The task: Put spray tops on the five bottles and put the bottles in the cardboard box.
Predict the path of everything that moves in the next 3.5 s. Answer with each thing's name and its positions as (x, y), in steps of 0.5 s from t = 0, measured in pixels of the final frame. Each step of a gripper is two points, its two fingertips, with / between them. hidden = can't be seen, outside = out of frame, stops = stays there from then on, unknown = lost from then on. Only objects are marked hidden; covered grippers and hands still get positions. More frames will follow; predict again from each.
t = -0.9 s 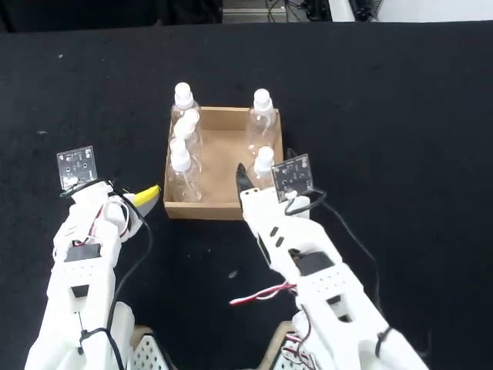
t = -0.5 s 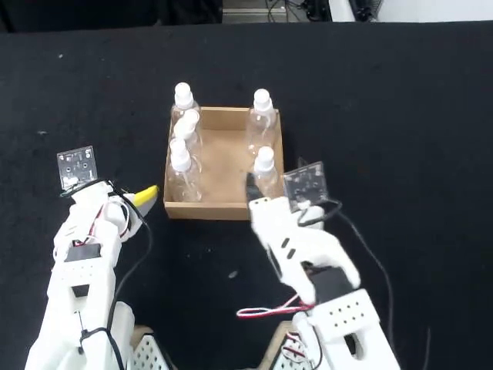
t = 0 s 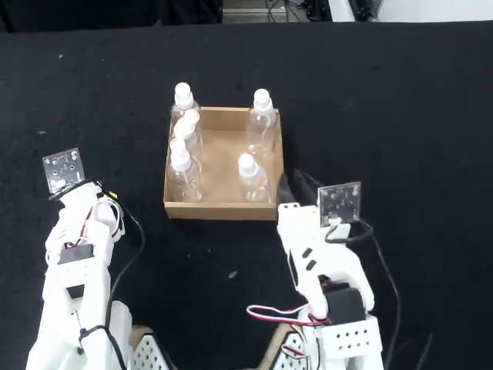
clear spray bottle: (253, 179) (265, 177) (262, 173) (260, 173) (261, 174) stops
left gripper: (110, 192)/(95, 188) (110, 192)/(95, 188) (105, 195)/(90, 195) (102, 186)/(86, 189) (99, 201)/(86, 204) (97, 236)/(88, 237) stops
right gripper: (283, 173)/(296, 169) (289, 179)/(300, 177) (294, 203)/(306, 200) (299, 236)/(310, 234) (301, 253)/(312, 251) stops

